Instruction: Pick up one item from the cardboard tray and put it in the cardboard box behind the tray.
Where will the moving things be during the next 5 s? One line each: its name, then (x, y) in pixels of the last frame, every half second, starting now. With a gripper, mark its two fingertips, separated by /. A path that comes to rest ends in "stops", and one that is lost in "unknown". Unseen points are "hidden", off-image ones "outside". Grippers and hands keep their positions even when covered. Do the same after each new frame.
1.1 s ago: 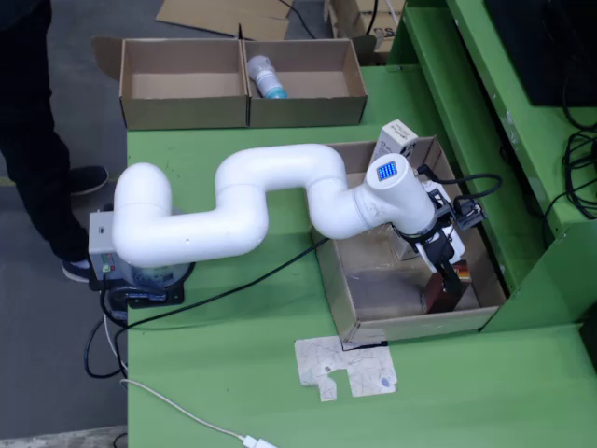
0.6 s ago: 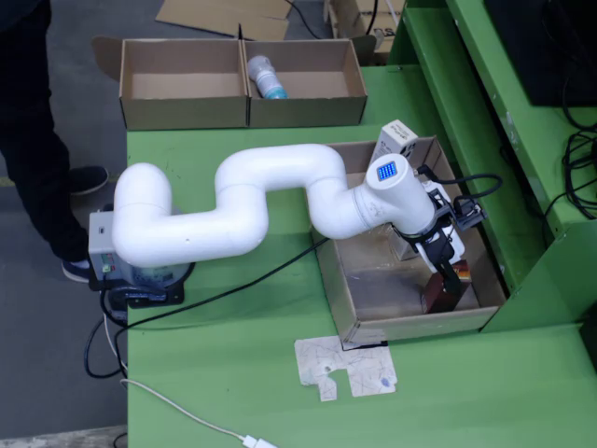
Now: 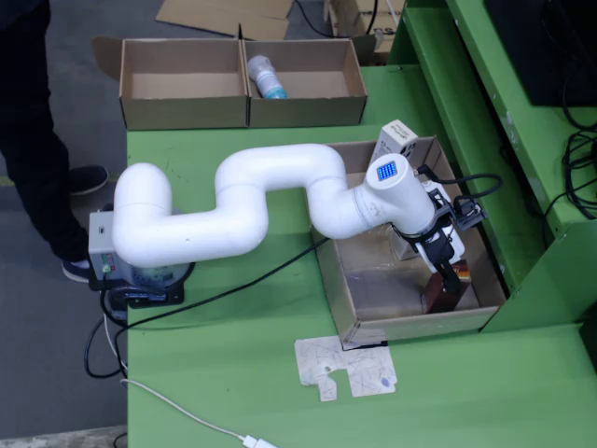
dark red carton: (446, 287) (430, 261) (400, 233) (398, 220) (379, 229) (368, 240) (375, 240) (386, 233) (394, 229) (399, 228) (424, 238)
black two-finger gripper: (455, 292)/(447, 267) (445, 271)/(437, 245) (424, 252)/(416, 223) (423, 236)/(413, 207) (407, 247)/(399, 217) (397, 259)/(391, 230) (402, 260)/(396, 230) (410, 252)/(403, 222) (414, 245)/(405, 216) (416, 241)/(407, 213) (434, 249)/(424, 221)

